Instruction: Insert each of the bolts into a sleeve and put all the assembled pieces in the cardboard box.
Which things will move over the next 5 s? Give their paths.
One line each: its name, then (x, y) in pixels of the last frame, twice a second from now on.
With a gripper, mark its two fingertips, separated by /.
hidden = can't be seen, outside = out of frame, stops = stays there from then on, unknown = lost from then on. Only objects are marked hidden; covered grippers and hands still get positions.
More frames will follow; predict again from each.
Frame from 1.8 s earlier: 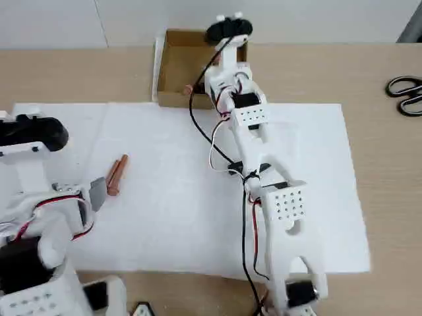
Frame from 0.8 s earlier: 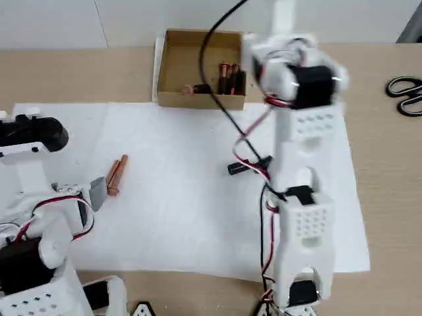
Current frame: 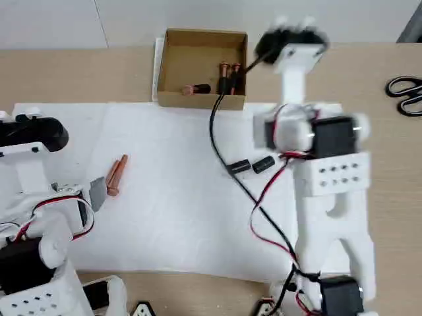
copper bolt: (118, 175) (118, 175) (118, 175) (118, 175) (118, 175) (118, 175) (118, 175) (118, 175) (119, 174) (122, 173) (131, 172)
black sleeve: (263, 165) hidden hidden (263, 165) (264, 165) (264, 164) (263, 157) (262, 151) stops
left gripper: (55, 184)/(103, 178) (55, 184)/(103, 178) (55, 184)/(103, 178) (56, 185)/(103, 179) (57, 186)/(104, 180) (62, 183)/(107, 178) (75, 175)/(114, 172) (88, 166)/(121, 165) (96, 169)/(125, 170) (104, 172)/(130, 175) (121, 166)/(143, 174)
right gripper: (291, 134)/(257, 133) (277, 147)/(248, 140) (268, 154)/(243, 142) (269, 156)/(247, 142) (269, 163)/(253, 151) (269, 161)/(256, 154) (268, 152)/(255, 150) (267, 144)/(254, 146) stops

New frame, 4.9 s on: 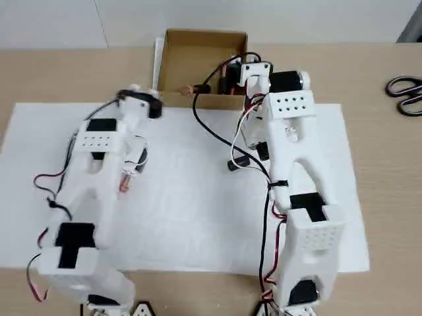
copper bolt: (131, 172) hidden (134, 174) (135, 174) (140, 171) (153, 169) (168, 174) (170, 168) (173, 162) (175, 155) (175, 156)
black sleeve: (262, 149) (262, 149) (262, 149) (262, 149) (267, 145) (275, 138) hidden hidden hidden hidden hidden
left gripper: (117, 167)/(140, 173) (134, 161)/(152, 178) (119, 153)/(140, 163) (124, 166)/(145, 174) (133, 165)/(148, 173) (148, 164)/(154, 171) (160, 169)/(160, 178) (159, 162)/(166, 163) (158, 156)/(172, 149) (158, 149)/(179, 135) (159, 152)/(175, 139)
right gripper: (267, 142)/(254, 145) (267, 142)/(254, 145) (267, 142)/(254, 145) (267, 142)/(254, 145) (273, 138)/(259, 140) (297, 125)/(282, 126) (336, 109)/(319, 107) (337, 109)/(320, 108) (338, 109)/(320, 108) stops

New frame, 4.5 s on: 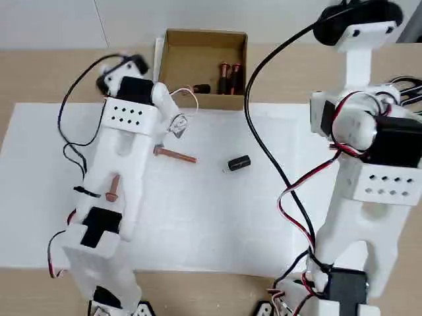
copper bolt: (175, 155) (175, 156) (174, 156) (174, 155) (173, 142) (168, 110) (164, 107) (184, 113) (203, 119) (217, 127) (224, 135)
copper bolt: (116, 180) (116, 180) (116, 180) (116, 180) (116, 182) (113, 190) hidden hidden hidden hidden hidden
black sleeve: hidden hidden hidden (336, 104) (330, 108) (305, 120) hidden hidden hidden hidden hidden
left gripper: (158, 149)/(179, 135) (159, 152)/(175, 139) (160, 154)/(171, 144) (162, 154)/(169, 145) (164, 136)/(172, 131) (162, 106)/(173, 105) (159, 110)/(172, 111) (178, 115)/(192, 116) (197, 120)/(212, 121) (211, 126)/(226, 127) (217, 134)/(232, 135)
right gripper: (339, 109)/(321, 109) (341, 109)/(323, 108) (344, 108)/(325, 107) (345, 108)/(326, 107) (339, 111)/(320, 111) (308, 130)/(290, 135) (281, 168)/(264, 174) (267, 171)/(251, 177) (253, 175)/(237, 180) (245, 177)/(229, 182) (245, 177)/(229, 182)

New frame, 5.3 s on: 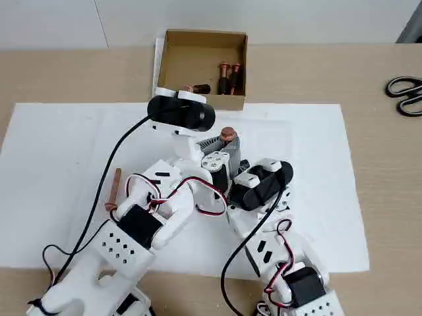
copper bolt: (228, 140) (233, 157) (231, 166) hidden (247, 174) hidden hidden hidden hidden hidden (214, 83)
left gripper: (221, 140)/(236, 140) (226, 156)/(241, 159) (224, 165)/(239, 169) (192, 152)/(234, 155) (118, 146)/(163, 140) (117, 151)/(160, 148) (115, 157)/(157, 156) stops
right gripper: (245, 177)/(229, 182) (245, 177)/(229, 182) (244, 178)/(228, 184) (247, 178)/(231, 183) (254, 170)/(238, 174) (239, 129)/(224, 133) (223, 88)/(210, 93) (225, 78)/(210, 83) (231, 76)/(214, 81) (238, 98)/(218, 96) (246, 125)/(222, 115)

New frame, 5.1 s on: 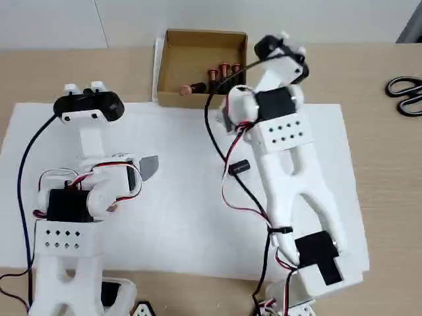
black sleeve: (239, 167) (239, 167) hidden hidden hidden hidden hidden (253, 197) (252, 197) hidden hidden
left gripper: (115, 158)/(157, 157) (115, 158)/(157, 157) (115, 161)/(158, 161) (115, 161)/(158, 161) (115, 161)/(158, 161) (115, 161)/(158, 161) (115, 161)/(158, 161) (115, 161)/(158, 161) (115, 161)/(158, 161) (112, 166)/(155, 167) (108, 172)/(151, 174)
right gripper: (248, 130)/(223, 118) (243, 156)/(221, 143) (242, 171)/(222, 159) (245, 175)/(226, 163) (247, 180)/(230, 167) (262, 170)/(243, 158) (260, 166)/(233, 164) (257, 185)/(236, 185) (258, 192)/(243, 193) (261, 178)/(247, 183) (265, 167)/(250, 174)

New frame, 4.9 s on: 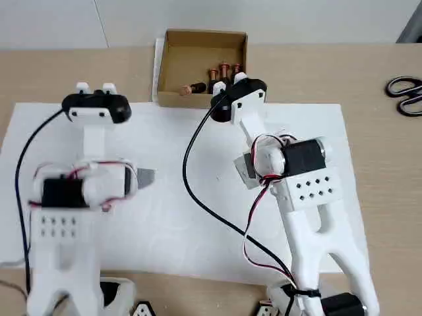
copper bolt: (110, 190) (110, 190) (111, 189) (119, 184) (134, 177) (148, 170) (160, 155) (169, 139) (168, 141) (163, 152) (163, 154)
left gripper: (109, 171)/(154, 172) (107, 180)/(139, 182) (105, 190)/(123, 192) (113, 188)/(122, 191) (128, 178)/(133, 183) (142, 167)/(143, 176) (154, 149)/(152, 158) (156, 124)/(162, 132) (151, 128)/(173, 122) (158, 158)/(169, 146) (158, 159)/(166, 150)
right gripper: (264, 167)/(249, 174) (268, 167)/(253, 174) (271, 166)/(257, 173) (282, 163)/(267, 170) (299, 158)/(283, 163) (316, 152)/(299, 157) (324, 151)/(306, 155) stops

